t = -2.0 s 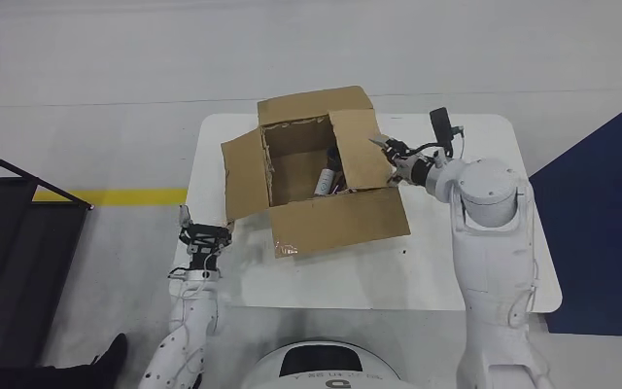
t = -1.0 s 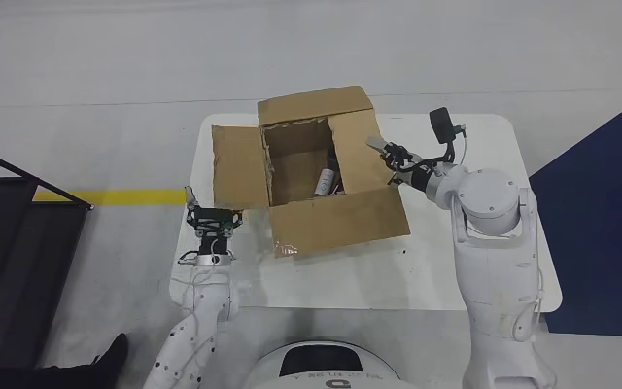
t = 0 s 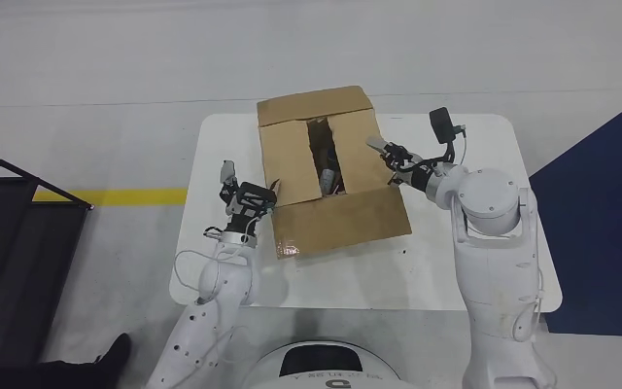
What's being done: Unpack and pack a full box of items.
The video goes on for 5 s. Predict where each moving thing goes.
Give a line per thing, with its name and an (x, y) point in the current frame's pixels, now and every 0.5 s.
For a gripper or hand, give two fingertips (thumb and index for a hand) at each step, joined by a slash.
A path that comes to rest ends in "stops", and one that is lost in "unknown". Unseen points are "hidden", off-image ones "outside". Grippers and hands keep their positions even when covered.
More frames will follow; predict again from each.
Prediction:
cardboard box: (325, 173) (325, 173) (325, 173) (326, 177) (326, 185) (326, 185) (326, 185) (326, 185) (325, 184) (328, 183) (342, 197)
white handheld controller: hidden hidden hidden hidden hidden hidden hidden (25, 271) (25, 274) (11, 278) hidden
human hand: outside outside outside outside outside outside outside (25, 276)/(54, 269) (25, 279)/(56, 272) (3, 280)/(41, 274) outside
robot's left gripper: (222, 161)/(279, 181) (211, 159)/(272, 177) (147, 184)/(217, 184) (145, 199)/(213, 197) (160, 193)/(226, 195) (140, 178)/(208, 178) (150, 125)/(212, 133) (198, 119)/(251, 134) (211, 115)/(262, 130) (214, 113)/(266, 129) (218, 118)/(272, 141)
robot's right gripper: (366, 137)/(392, 172) (342, 146)/(367, 175) (314, 151)/(340, 176) (282, 176)/(323, 195) (292, 184)/(330, 208) (303, 162)/(333, 186) (316, 162)/(342, 186) stops

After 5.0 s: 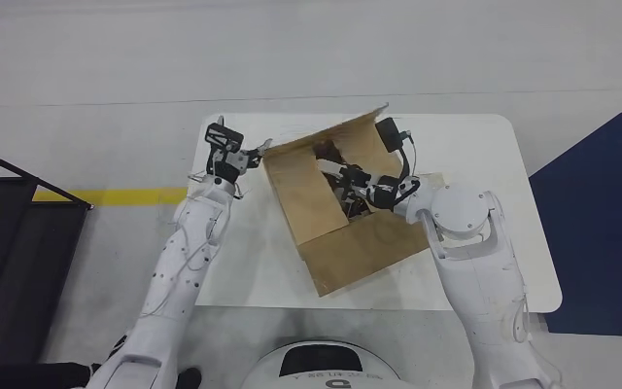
cardboard box: (342, 197) (345, 201) (346, 202) (346, 202) (345, 199) (343, 193) (342, 191) (341, 189) (338, 189) (323, 190) (311, 190)
clear tape strip: (423, 181) (423, 181) (423, 181) (423, 181) (422, 181) (421, 182) (421, 183) (421, 184) (419, 185) (412, 192) (406, 198)
robot's left gripper: (218, 118)/(272, 141) (232, 138)/(285, 168) (235, 146)/(289, 174) (235, 146)/(289, 174) (235, 146)/(289, 174) (235, 146)/(289, 174) (213, 145)/(272, 167) (192, 164)/(252, 179) (192, 171)/(250, 185) stops
robot's right gripper: (316, 162)/(342, 186) (316, 162)/(342, 186) (351, 160)/(364, 186) (468, 134)/(442, 172) (425, 164)/(424, 209) (421, 164)/(403, 216) (424, 137)/(401, 193) (435, 117)/(404, 167) (441, 126)/(421, 171) (404, 144)/(390, 193) (394, 144)/(383, 193)

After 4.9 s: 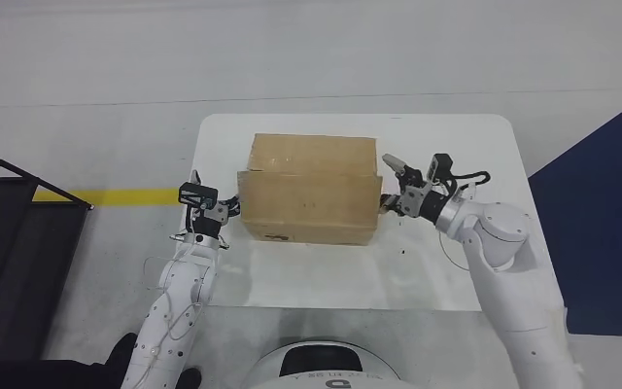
clear tape strip: (406, 198) (406, 198) (406, 198) (407, 198) (408, 198) (408, 198) (407, 198) (403, 192) (405, 158) (380, 173) (357, 177)
robot's left gripper: (192, 171)/(250, 185) (159, 161)/(228, 167) (213, 137)/(271, 155) (231, 141)/(284, 161) stops
robot's right gripper: (383, 154)/(374, 203) (438, 126)/(415, 173) (435, 128)/(413, 174) (434, 129)/(413, 175) (440, 128)/(441, 158) (398, 183)/(435, 189) (376, 202)/(419, 202) (368, 186)/(406, 190) (380, 159)/(413, 170) (368, 166)/(416, 175) (333, 165)/(392, 167)

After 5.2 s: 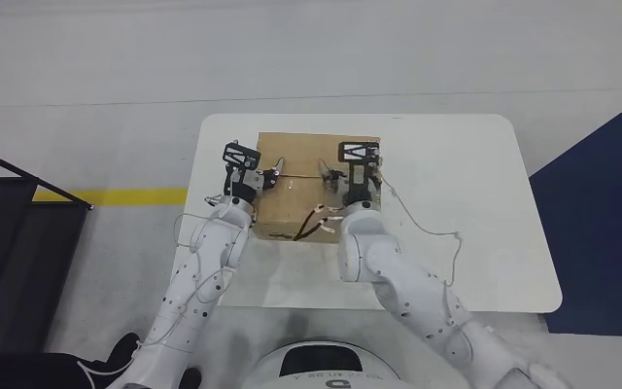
clear tape strip: (348, 176) (335, 172) (329, 172) (328, 172) (326, 172) (322, 172) (318, 171) stops
robot's left gripper: (232, 142)/(286, 162) (232, 142)/(286, 162) (232, 142)/(286, 162) (232, 142)/(286, 162) (232, 142)/(286, 162) (228, 144)/(283, 163) (213, 148)/(271, 164) (200, 141)/(264, 160) (248, 126)/(307, 166) (292, 139)/(330, 186) (262, 139)/(302, 180)
robot's right gripper: (316, 161)/(377, 162) (290, 135)/(353, 147) (351, 114)/(405, 138) (324, 186)/(389, 177) (334, 190)/(395, 179) (309, 170)/(370, 163) (270, 144)/(339, 145) (337, 134)/(399, 153) (371, 142)/(424, 170) (379, 146)/(430, 175) (376, 146)/(427, 174)

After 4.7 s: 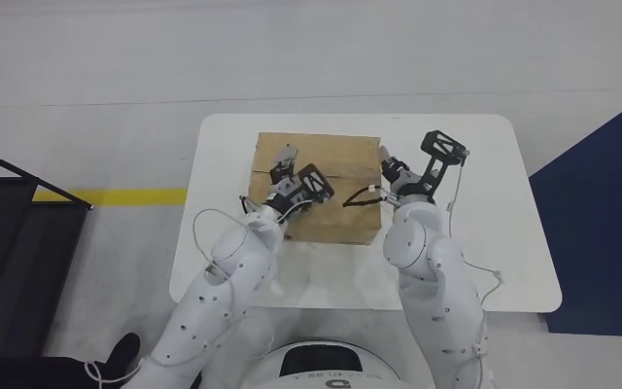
robot's left gripper: (285, 143)/(321, 188) (243, 136)/(289, 173) (198, 140)/(252, 165) (170, 155)/(230, 171) (199, 161)/(255, 173) (196, 160)/(251, 169) (214, 171)/(228, 174) (239, 166)/(241, 167) (247, 164)/(247, 164) (236, 167)/(236, 167) (237, 167)/(238, 167)
robot's right gripper: (378, 146)/(429, 174) (377, 147)/(428, 174) (379, 149)/(430, 176) (371, 148)/(423, 172) (368, 143)/(421, 167) (368, 140)/(421, 165) (362, 138)/(416, 161) (362, 138)/(417, 162) (367, 139)/(421, 163) stops

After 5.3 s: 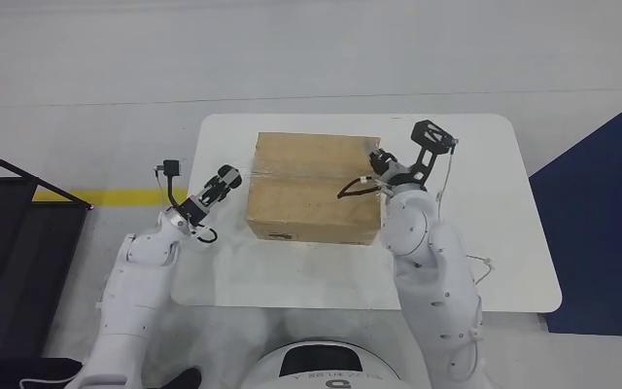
robot's left gripper: (238, 169)/(238, 169) (240, 171)/(240, 171) (248, 172)/(248, 172) (248, 173)/(248, 173) (250, 173)/(250, 173) (248, 177)/(248, 177) stops
robot's right gripper: (364, 139)/(412, 167) (361, 133)/(396, 168) (351, 138)/(385, 171) (336, 134)/(368, 166) (335, 137)/(365, 170) (343, 143)/(371, 178) (321, 137)/(349, 174) (321, 134)/(347, 172) (316, 136)/(341, 175) (287, 138)/(318, 175) (258, 137)/(291, 173)

